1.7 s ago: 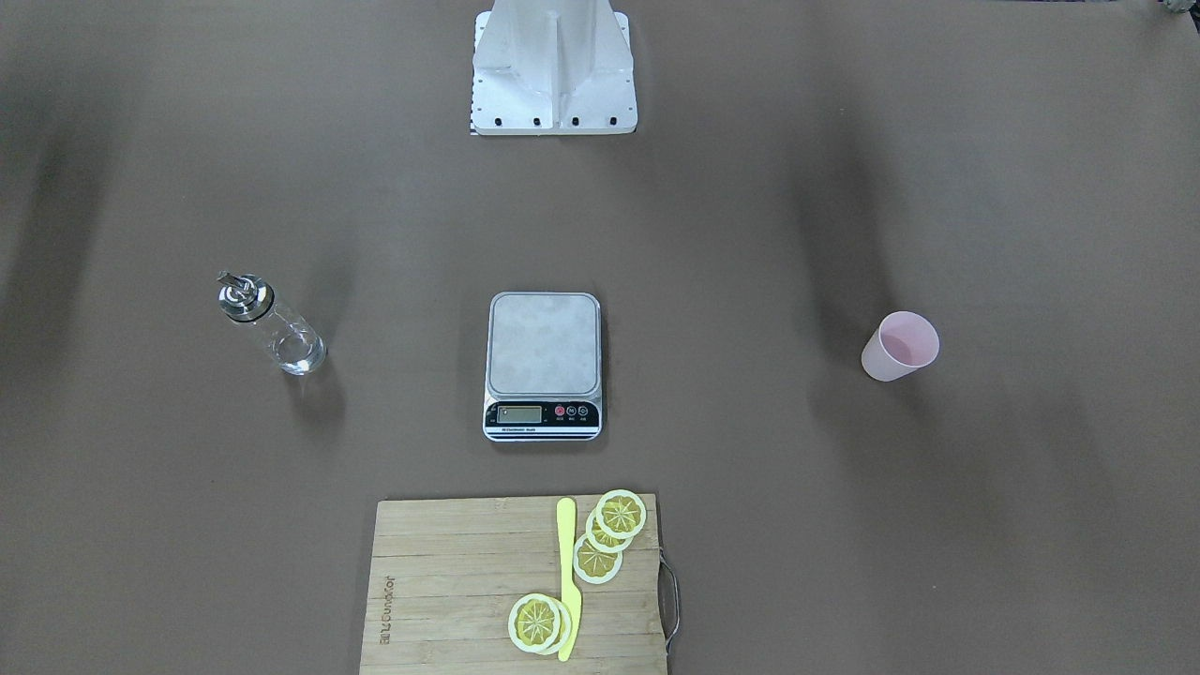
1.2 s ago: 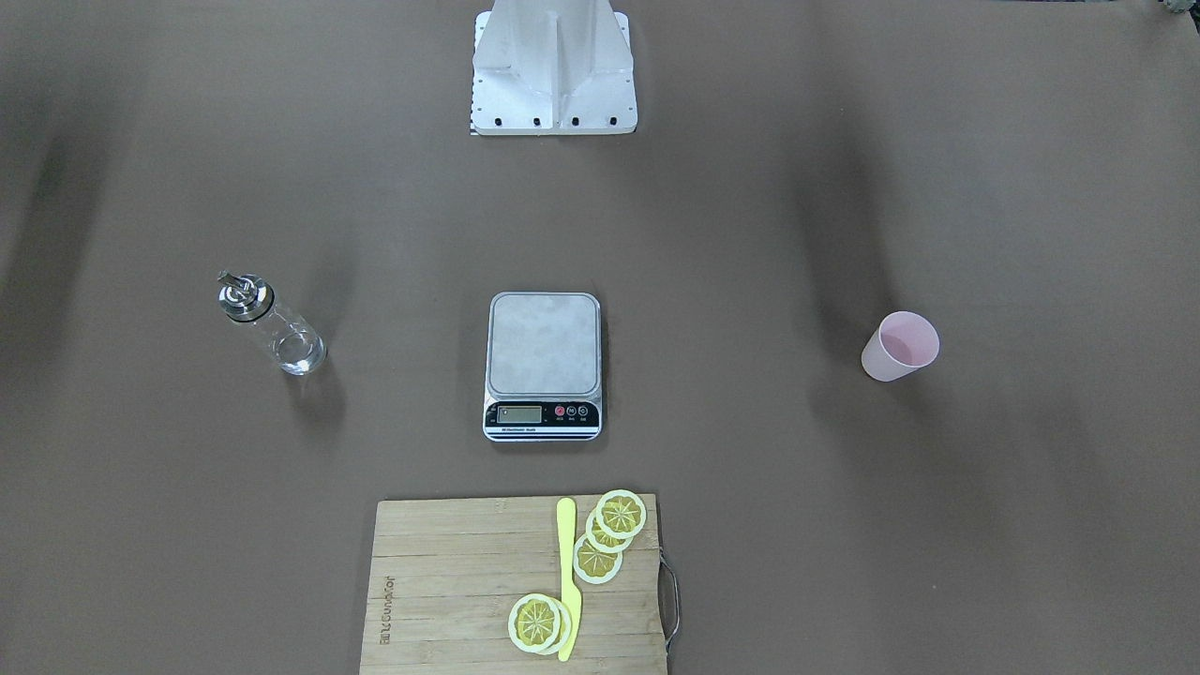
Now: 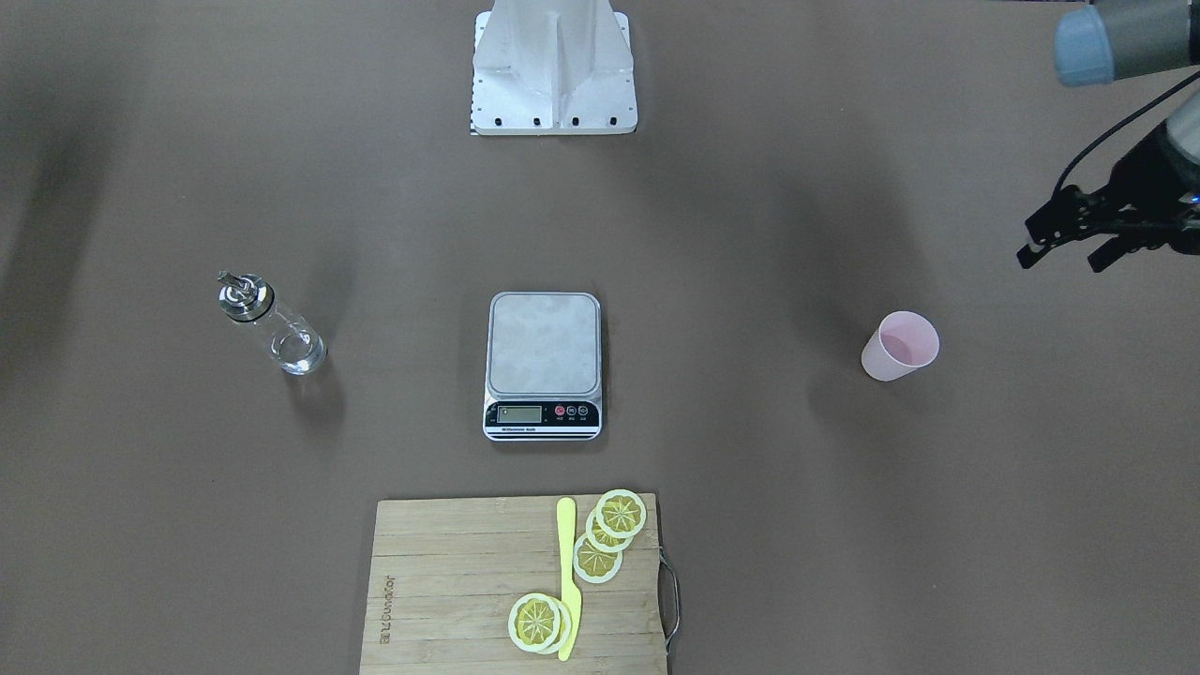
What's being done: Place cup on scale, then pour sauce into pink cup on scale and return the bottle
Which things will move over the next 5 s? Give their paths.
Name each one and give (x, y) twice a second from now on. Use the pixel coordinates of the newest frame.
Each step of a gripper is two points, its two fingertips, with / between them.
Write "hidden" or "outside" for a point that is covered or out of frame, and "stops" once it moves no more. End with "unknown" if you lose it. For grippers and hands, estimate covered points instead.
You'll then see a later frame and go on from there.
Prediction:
pink plastic cup: (900, 347) (900, 347) (900, 347) (900, 347) (788, 327) (685, 315) (610, 321) (544, 326) stops
robot's left gripper: (1093, 267)/(1026, 262) (990, 329)/(928, 328) (958, 336)/(910, 336) (935, 341)/(920, 341) (851, 329)/(849, 329) (687, 297)/(685, 297) (589, 306)/(587, 306) (579, 313)/(578, 313) (586, 314)/(564, 316) (633, 293)/(565, 293) (711, 254)/(642, 251)
robot's right gripper: outside outside outside outside outside outside outside outside outside outside (6, 227)/outside

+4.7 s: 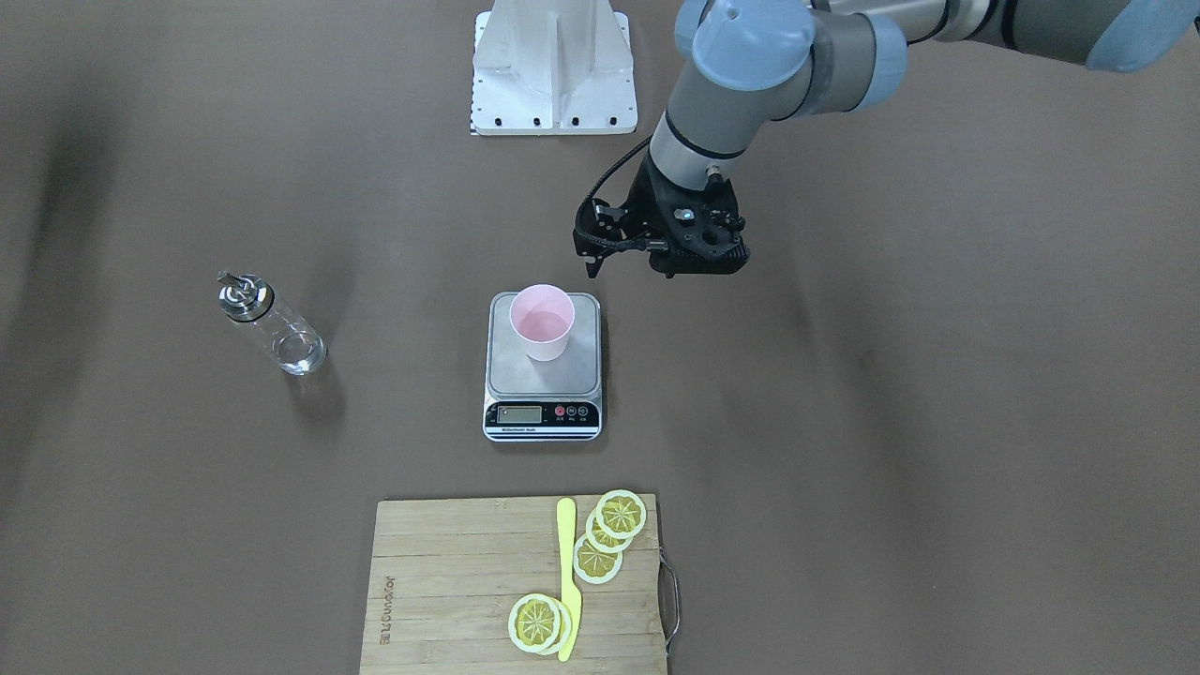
robot's left gripper: (664, 273)/(594, 271) (747, 249)/(677, 244) (824, 259)/(753, 252) (883, 264)/(811, 257) (915, 265)/(842, 257) (919, 264)/(845, 256) (920, 256)/(845, 250) (919, 253)/(844, 247) stops
robot's right gripper: outside (45, 228)/outside (158, 259)/(104, 316) (211, 272)/(158, 328) (240, 279)/(194, 331) (245, 296)/(199, 348) (271, 305)/(230, 354) (281, 301)/(243, 347) (305, 308)/(263, 357) (315, 317)/(271, 367) (329, 321)/(289, 368)

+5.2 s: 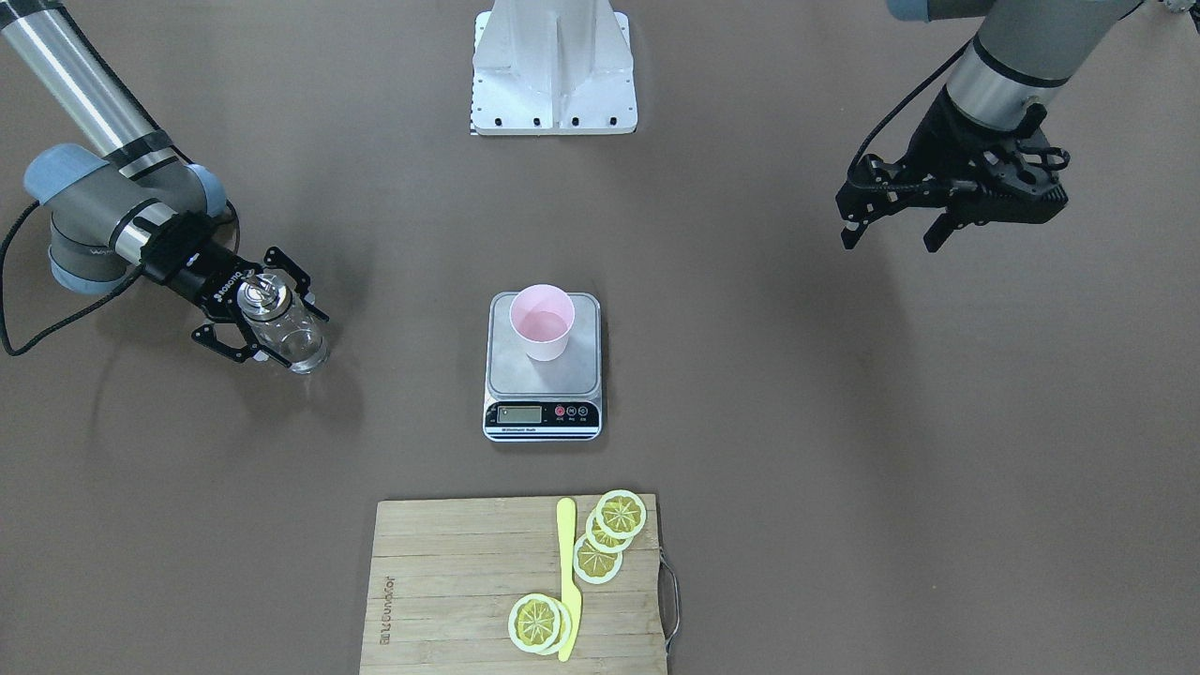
clear glass sauce bottle with metal spout: (285, 324) (285, 332) (284, 339) (273, 338) (291, 334) (336, 331) (390, 329) (410, 321) (411, 309) (412, 299) (410, 291)
robot's left gripper: (926, 247)/(850, 243) (928, 248)/(852, 244) (934, 249)/(857, 245) (981, 258)/(900, 250) (1071, 271)/(984, 261) (1149, 282)/(1059, 278) (1173, 292)/(1084, 293) (1180, 290)/(1091, 291) (1185, 284)/(1097, 287) stops
robot's right gripper: (328, 325)/(293, 367) (328, 324)/(296, 364) (327, 345)/(291, 384) (316, 350)/(274, 388) (316, 345)/(272, 379) (383, 341)/(346, 376) (427, 337)/(396, 372) (415, 326)/(390, 362) (420, 313)/(397, 348) (414, 307)/(394, 340) (403, 301)/(386, 332)

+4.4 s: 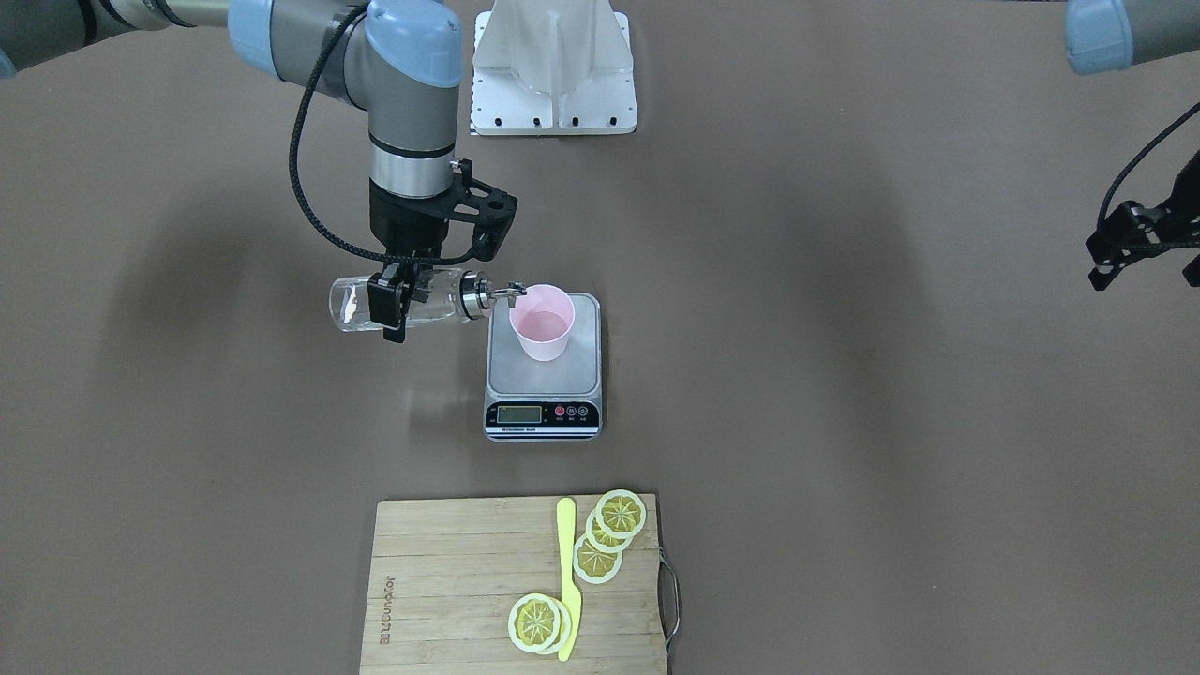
clear glass sauce bottle with metal spout: (413, 300) (409, 293) (412, 285) (411, 288) (409, 294) (413, 303) (408, 309) (391, 311) (306, 308) (209, 310) (117, 320)
robot's left gripper: (1186, 281)/(1099, 284) (1187, 280)/(1099, 283) (1185, 281)/(1098, 283) (1185, 281)/(1097, 283) (1184, 280)/(1097, 283) (1183, 281)/(1096, 283) (1183, 276)/(1094, 278) (1181, 271)/(1092, 272) (1177, 266)/(1086, 264) (1171, 261)/(1077, 256) (1154, 261)/(1058, 252)
robot's right gripper: (417, 308)/(396, 341) (405, 303)/(388, 334) (403, 294)/(391, 324) (397, 299)/(386, 329) (393, 303)/(385, 333) (403, 311)/(392, 340) (420, 317)/(401, 346) (409, 319)/(381, 351) (340, 322)/(301, 357) (248, 308)/(200, 340) (169, 328)/(120, 361)

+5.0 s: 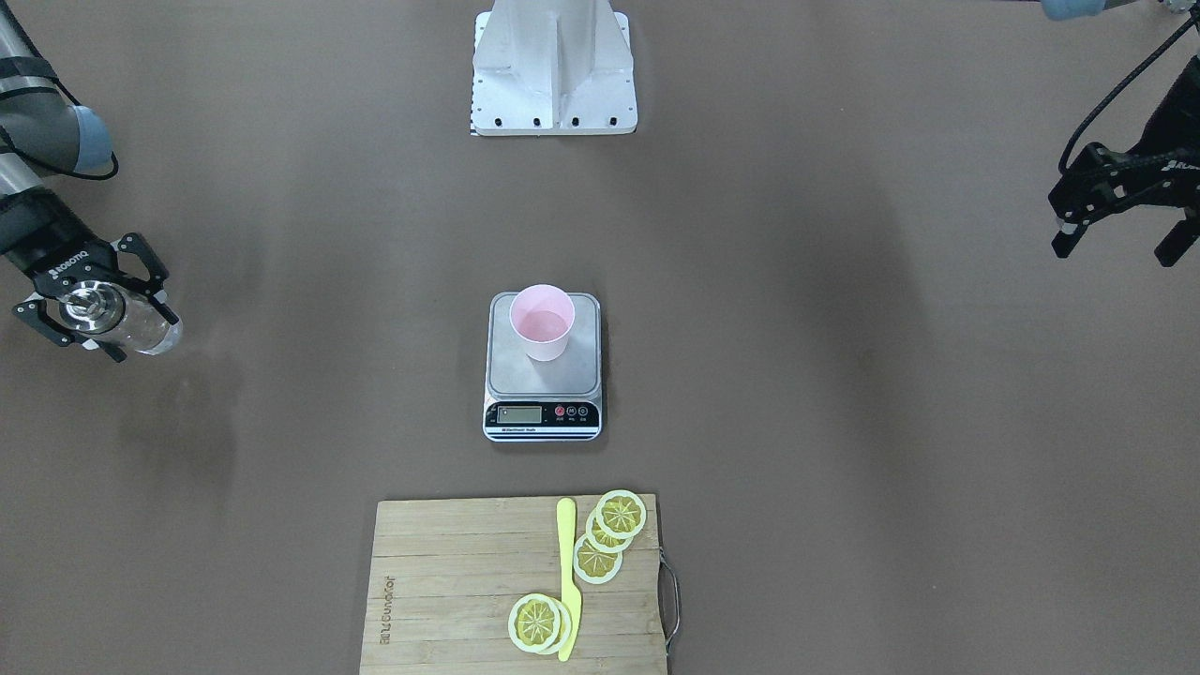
clear glass sauce bottle with metal spout: (120, 319) (88, 329) (68, 337) stops
robot's left gripper: (1157, 261)/(1060, 252) (1139, 262)/(1042, 251) (1134, 263)/(1037, 251) (1133, 264)/(1036, 251) (1133, 264)/(1036, 252) (1133, 263)/(1035, 251) (1132, 262)/(1035, 250) (1127, 261)/(1030, 248) (1124, 261)/(1028, 248) (1116, 259)/(1020, 245) (1112, 258)/(1018, 246)
robot's right gripper: (173, 327)/(125, 360) (124, 337)/(73, 371) (117, 347)/(67, 380) (121, 352)/(72, 385) (123, 354)/(75, 387) (125, 355)/(77, 387) (122, 352)/(73, 385) (108, 322)/(42, 366) (65, 275)/(2, 316) outside outside

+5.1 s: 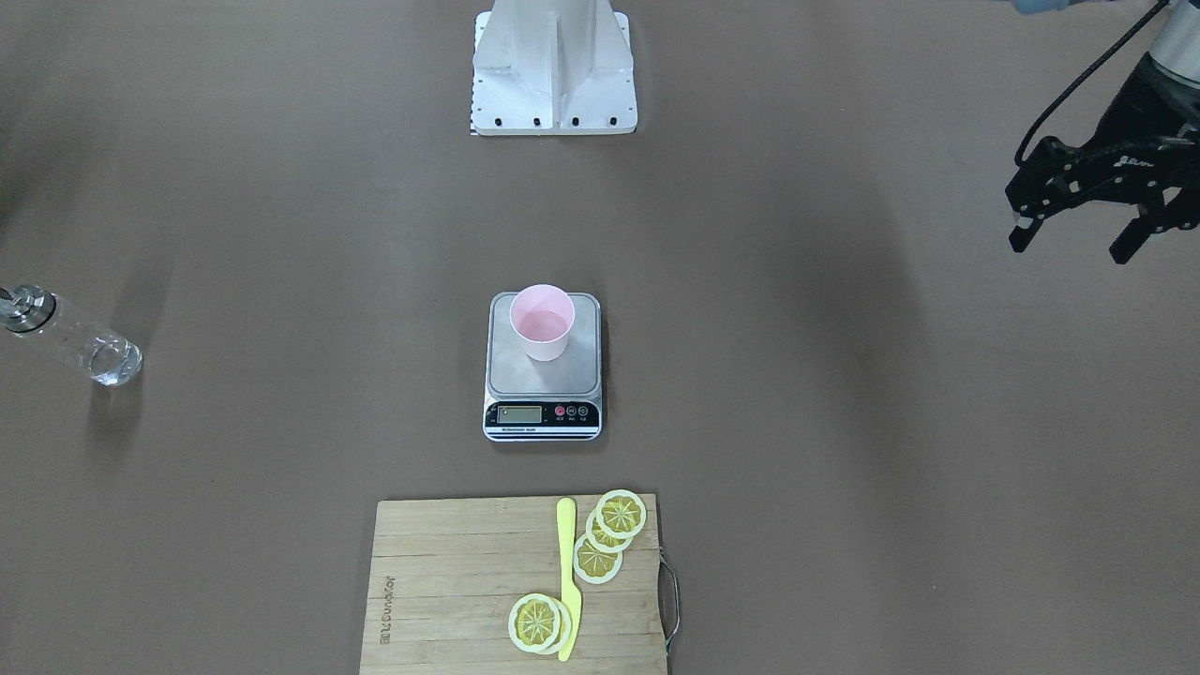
robot's left gripper: (1112, 259)/(1018, 247) (1116, 261)/(1023, 252) (1120, 260)/(1028, 253) (1121, 261)/(1029, 254) (1092, 244)/(1008, 235) (1134, 252)/(1055, 241) outside outside outside stops

